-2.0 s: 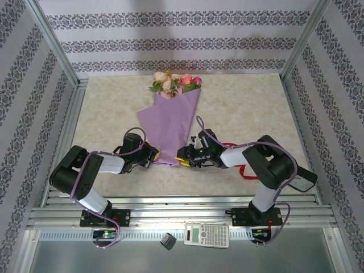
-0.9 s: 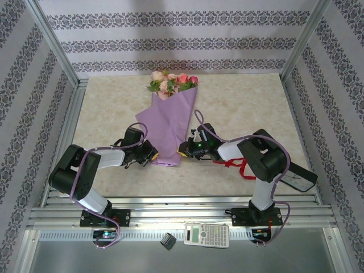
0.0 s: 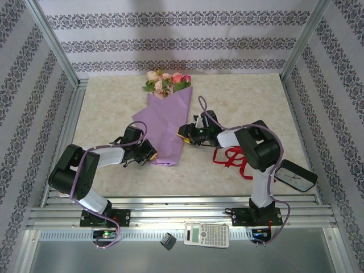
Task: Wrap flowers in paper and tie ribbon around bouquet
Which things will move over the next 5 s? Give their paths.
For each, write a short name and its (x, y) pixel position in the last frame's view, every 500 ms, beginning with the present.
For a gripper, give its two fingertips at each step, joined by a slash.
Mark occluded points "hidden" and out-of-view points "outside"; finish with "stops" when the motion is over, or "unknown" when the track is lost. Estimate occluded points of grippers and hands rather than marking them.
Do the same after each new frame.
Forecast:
red ribbon: (241, 160) (241, 160) (241, 160) (241, 160) (241, 160) (241, 160) (241, 160) (241, 160) (232, 153) (221, 144) (220, 139)
robot's left gripper: (155, 154)/(155, 154) (154, 155)/(154, 155) (153, 155)/(153, 155) (154, 155)/(154, 155) (154, 154)/(154, 154) (154, 154)/(154, 154) (154, 153)/(158, 148) (149, 150)/(157, 141) (150, 146)/(157, 138) (149, 145)/(157, 136) (152, 137)/(158, 128)
robot's right gripper: (177, 133)/(181, 137) (177, 129)/(181, 133) (179, 119)/(182, 123) (183, 108)/(183, 110) (184, 100)/(184, 101) (184, 94)/(184, 94) (209, 96)/(212, 102) (217, 143)/(223, 147) (219, 145)/(219, 145) (202, 98)/(202, 98) (201, 98)/(201, 98)

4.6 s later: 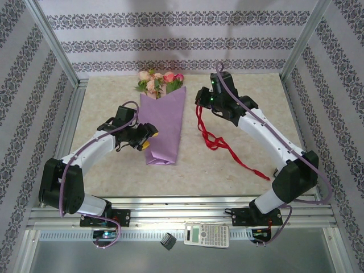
red ribbon: (219, 142) (221, 138) (222, 135) (223, 134) (222, 132) (205, 131) (180, 127) (182, 130) (182, 130) (185, 127) (185, 138)
robot's left gripper: (149, 143)/(157, 134) (154, 136)/(161, 128) (174, 137)/(182, 130) (198, 147)/(207, 143) (194, 147)/(203, 142) (156, 125)/(164, 116) (117, 127)/(125, 115) (160, 142)/(167, 130) (165, 137)/(168, 127) (163, 129)/(163, 129) (139, 142)/(139, 142)
robot's right gripper: (198, 96)/(199, 97) (209, 93)/(210, 94) (229, 99)/(241, 107) (229, 154)/(237, 157) (231, 153)/(232, 153) (180, 118)/(180, 118) (131, 135)/(141, 137) (205, 130)/(211, 136) (205, 133)/(213, 137) (220, 136)/(221, 136) (231, 125)/(240, 131)

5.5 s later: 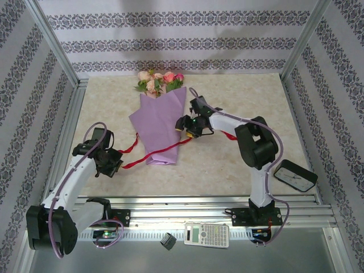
flower bouquet in purple paper: (161, 115) (161, 115) (159, 114) (160, 109) (163, 105) (161, 104) (156, 104) (154, 104) (158, 108) (165, 115) (171, 122)
red ribbon: (175, 144) (172, 151) (171, 154) (172, 155) (175, 149) (174, 145) (169, 149) (166, 151) (165, 149) (165, 147) (165, 145)
robot's left gripper: (120, 166)/(120, 166) (109, 174)/(109, 173) (109, 171)/(109, 171) (108, 170)/(108, 170) (113, 156)/(113, 156) (113, 150)/(113, 150) (108, 177)/(108, 177) (105, 161)/(105, 161) (107, 140)/(107, 140) (108, 131)/(108, 131) (109, 133)/(109, 133)
robot's right gripper: (178, 128)/(187, 133) (170, 141)/(178, 146) (164, 143)/(169, 147) (169, 142)/(169, 142) (175, 132)/(175, 132) (172, 126)/(172, 126) (165, 131)/(165, 131) (164, 131)/(164, 131) (167, 130)/(167, 130) (179, 149)/(182, 152) (215, 136)/(222, 145)

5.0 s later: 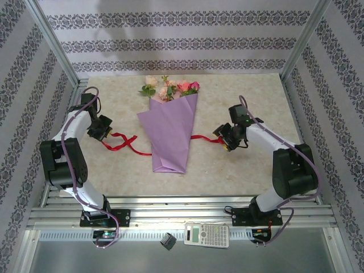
red ribbon: (165, 145) (165, 145) (167, 145) (165, 145) (163, 146) (160, 146) (162, 146) (167, 138) (169, 130) stops
robot's left gripper: (109, 133)/(109, 133) (108, 131)/(108, 131) (108, 143)/(109, 142) (105, 150)/(112, 139) (120, 144)/(130, 136) (120, 152)/(130, 141) (134, 157)/(139, 148) (136, 148)/(136, 148) (136, 121)/(136, 121) (119, 132)/(125, 121) (112, 139)/(114, 129)
robot's right gripper: (215, 136)/(223, 145) (223, 132)/(227, 136) (225, 137)/(226, 137) (220, 128)/(225, 132) (217, 132)/(223, 136) (221, 131)/(229, 138) (202, 134)/(208, 144) (206, 133)/(206, 133) (207, 113)/(207, 113) (213, 126)/(214, 129) (211, 120)/(216, 127)

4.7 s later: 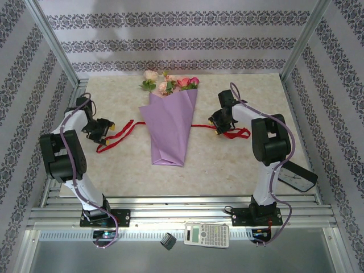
red ribbon: (170, 128) (170, 128) (170, 125) (175, 117) (190, 114) (196, 118) (198, 119) (198, 119) (196, 117) (193, 116) (190, 115)
robot's left gripper: (109, 141)/(113, 130) (114, 139)/(115, 131) (111, 109)/(111, 109) (128, 58)/(128, 58) (187, 69)/(187, 68) (202, 100)/(204, 90) (198, 98)/(203, 84) (167, 118)/(170, 106) (162, 117)/(164, 106) (161, 120)/(164, 110) (158, 119)/(160, 108)
robot's right gripper: (212, 124)/(216, 131) (212, 121)/(217, 128) (214, 122)/(219, 128) (169, 130)/(172, 132) (169, 131)/(173, 134) (193, 129)/(196, 132) (235, 125)/(240, 131) (224, 126)/(229, 129) (226, 132)/(227, 132) (232, 112)/(232, 113) (217, 108)/(217, 108)

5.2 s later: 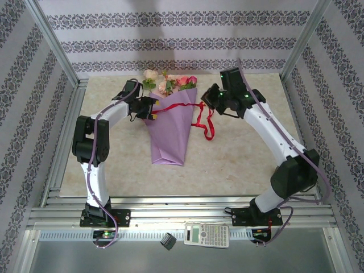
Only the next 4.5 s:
red ribbon: (189, 115) (181, 109) (180, 108) (180, 109) (181, 109) (181, 110) (181, 109) (181, 113) stops
robot's left gripper: (156, 115)/(158, 105) (154, 116)/(154, 116) (155, 116)/(155, 116) (154, 116)/(155, 107) (155, 118)/(156, 110) (156, 114)/(156, 114) (158, 113)/(158, 113) (159, 118)/(159, 118) (160, 116)/(160, 116) (162, 107)/(162, 107)
robot's right gripper: (204, 100)/(204, 100) (178, 82)/(178, 82) (166, 76)/(166, 76) (167, 85)/(167, 85) (169, 84)/(170, 84) (170, 85)/(170, 85) (168, 78)/(169, 79) (166, 92)/(166, 92) (165, 101)/(165, 101) (166, 111)/(167, 111)

